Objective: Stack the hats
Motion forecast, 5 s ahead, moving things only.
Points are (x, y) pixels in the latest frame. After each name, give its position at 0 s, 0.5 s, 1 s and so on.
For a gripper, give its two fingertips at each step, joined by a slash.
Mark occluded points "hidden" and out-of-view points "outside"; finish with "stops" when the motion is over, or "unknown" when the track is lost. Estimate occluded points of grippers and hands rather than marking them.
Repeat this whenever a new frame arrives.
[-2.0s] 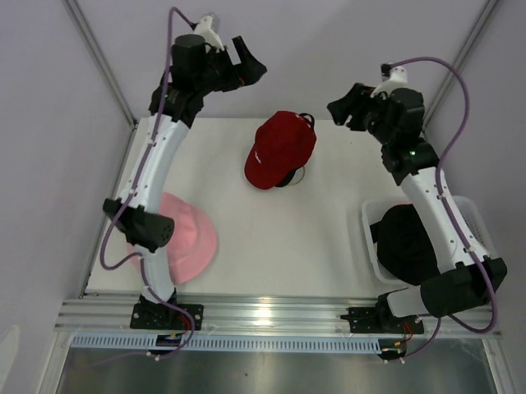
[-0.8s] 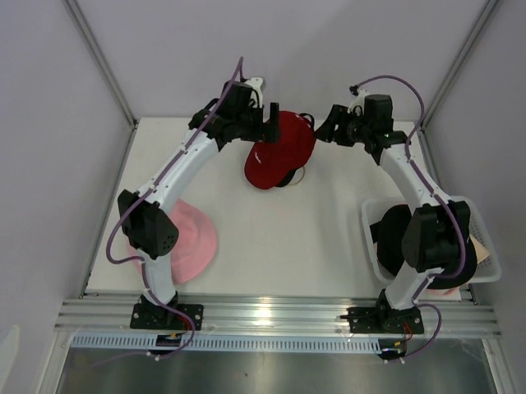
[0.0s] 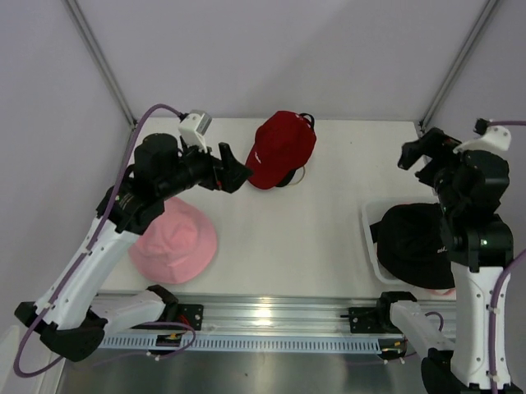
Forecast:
pink bucket hat: (172, 238) (172, 238) (172, 238) (172, 238) (172, 238) (172, 238) (172, 238) (172, 238) (172, 238) (176, 239) (186, 240)
black bucket hat: (427, 246) (427, 246) (419, 234) (375, 167) (235, 175) (170, 198) (163, 220) (163, 230) (164, 231) (168, 231) (178, 231)
robot's left gripper: (225, 163)/(251, 170) (169, 178)/(202, 177) (126, 193)/(160, 179) (103, 212)/(131, 188) (82, 213)/(110, 185) (73, 221)/(101, 192) (69, 223)/(96, 192) (99, 216)/(127, 191) (105, 228)/(120, 198) (117, 244)/(125, 214) (123, 234)/(131, 211)
robot's right gripper: (405, 144)/(438, 158) (422, 204)/(453, 226) (430, 232)/(430, 232) (406, 154)/(406, 154) (236, 165)/(236, 165) (178, 174)/(178, 174) (168, 201)/(168, 201) (173, 204)/(189, 188) (217, 177)/(237, 171) (211, 195)/(231, 195) (199, 198)/(219, 197)

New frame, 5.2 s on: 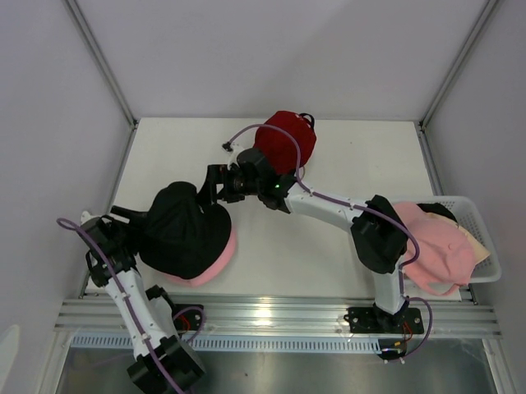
pink bucket hat: (191, 240) (216, 245) (234, 249) (234, 249) (234, 249) (234, 249) (235, 248) (236, 247) (237, 247) (237, 245) (233, 237)
black bucket hat: (183, 231) (210, 234) (230, 238) (230, 238) (230, 238) (231, 238) (232, 239) (233, 240) (235, 241) (235, 240) (232, 233)
robot's left gripper: (142, 233)/(150, 213) (180, 218)/(194, 204) (188, 209)/(207, 193) (169, 221)/(183, 204) (184, 235)/(193, 220) (190, 229)/(190, 228) (191, 230)/(191, 230) (190, 235)/(190, 235) (199, 240)/(199, 240) (193, 234)/(193, 234) (193, 226)/(193, 225)
robot's right gripper: (196, 200)/(216, 197) (227, 204)/(250, 202) (289, 191)/(312, 197) (279, 211)/(296, 216) (271, 212)/(286, 217) (272, 226)/(287, 231) (270, 228)/(278, 233) (275, 233)/(275, 233) (280, 240)/(280, 240) (280, 238)/(280, 238) (268, 228)/(268, 228)

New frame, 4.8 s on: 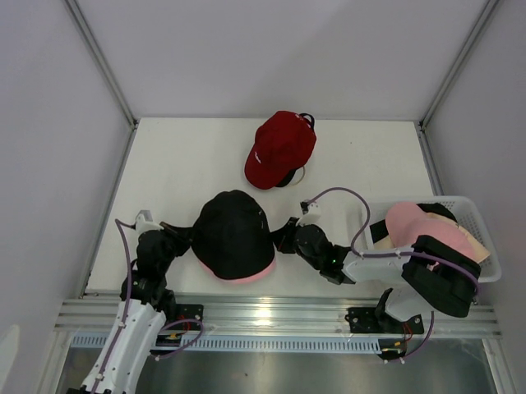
pink bucket hat: (233, 240) (233, 235) (233, 235) (233, 235) (235, 234) (234, 233) (225, 235) stops
black bucket hat: (233, 235) (232, 230) (233, 231) (233, 231) (234, 230) (233, 229) (222, 232) stops
robot's left gripper: (193, 229)/(193, 229) (185, 224)/(191, 220) (168, 201)/(185, 193) (203, 205)/(218, 209) (218, 221)/(230, 226) (206, 216)/(224, 225) (188, 212)/(210, 216) (166, 175)/(197, 177) (173, 182)/(204, 182) (166, 186)/(198, 185) (166, 186)/(197, 185)
robot's right gripper: (272, 233)/(272, 233) (271, 222)/(276, 222) (279, 182)/(300, 180) (250, 206)/(270, 199) (247, 203)/(267, 198) (245, 198)/(263, 197) (225, 204)/(243, 203) (337, 125)/(366, 134) (436, 205)/(462, 234) (442, 225)/(462, 252) (441, 237)/(450, 254)

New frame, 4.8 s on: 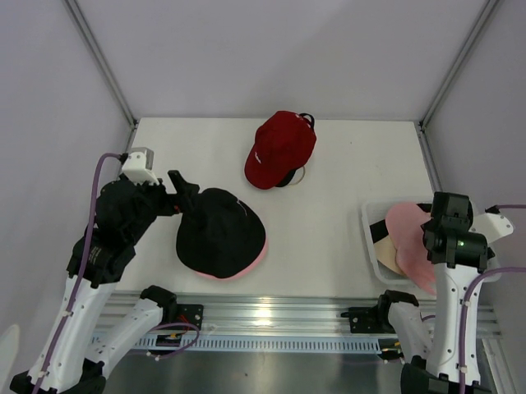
pink baseball cap: (431, 247) (429, 245) (429, 245) (429, 245) (429, 240) (429, 219) (387, 169) (320, 129) (277, 127) (273, 138) (277, 143)
robot's right gripper: (440, 234)/(456, 261) (446, 236)/(446, 236) (445, 202)/(467, 231) (440, 223)/(461, 252) (445, 234)/(453, 247) (454, 217)/(454, 217) (401, 144)/(401, 144) (315, 100)/(315, 100) (282, 108)/(282, 108) (276, 111)/(276, 111) (273, 129)/(273, 129)

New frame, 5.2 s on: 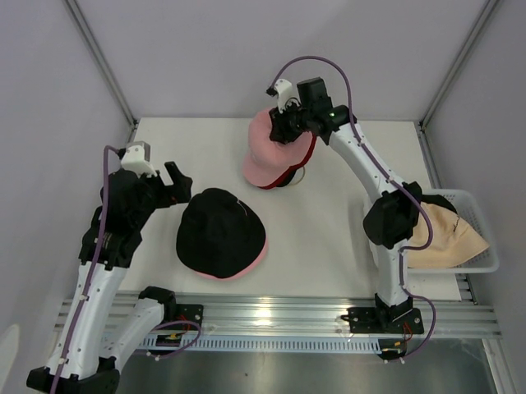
robot's left gripper: (159, 183)/(189, 179) (165, 181)/(194, 177) (177, 150)/(205, 144) (211, 153)/(233, 146) (231, 153)/(248, 146) (241, 167)/(250, 163) (247, 171)/(255, 167) (230, 160)/(246, 155) (183, 124)/(211, 118) (159, 169)/(191, 172) (161, 179)/(193, 182)
robot's right gripper: (272, 138)/(276, 134) (288, 103)/(310, 92) (313, 100)/(331, 95) (305, 113)/(321, 108) (307, 117)/(319, 113) (307, 119)/(318, 115) (310, 119)/(323, 117) (312, 115)/(335, 112) (364, 96)/(391, 104) (413, 197)/(436, 220) (414, 225)/(426, 236)

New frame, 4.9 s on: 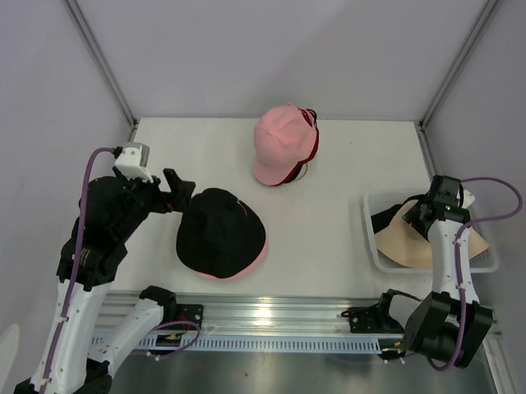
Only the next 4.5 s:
pink bucket hat: (223, 236) (223, 236) (223, 236) (223, 236) (223, 236) (225, 233) (232, 223) stops
black bucket hat: (220, 233) (220, 233) (220, 233) (220, 233) (220, 233) (222, 230) (229, 220) stops
beige bucket hat: (430, 236) (411, 212) (326, 149) (227, 182) (202, 187) (210, 229) (221, 218) stops
robot's left gripper: (162, 179)/(193, 182) (162, 178)/(194, 181) (150, 178)/(182, 174) (120, 199)/(147, 181) (110, 205)/(138, 184) (110, 208)/(136, 186) (127, 201)/(155, 186) (143, 200)/(169, 186) (143, 197)/(167, 183) (141, 197)/(165, 181)
robot's right gripper: (413, 224)/(428, 237) (429, 191)/(429, 191) (344, 144)/(344, 144) (228, 165)/(228, 165) (209, 169)/(209, 169) (217, 216)/(217, 216) (230, 200)/(249, 180) (267, 184)/(285, 181) (255, 190)/(267, 190) (261, 194)/(261, 194)

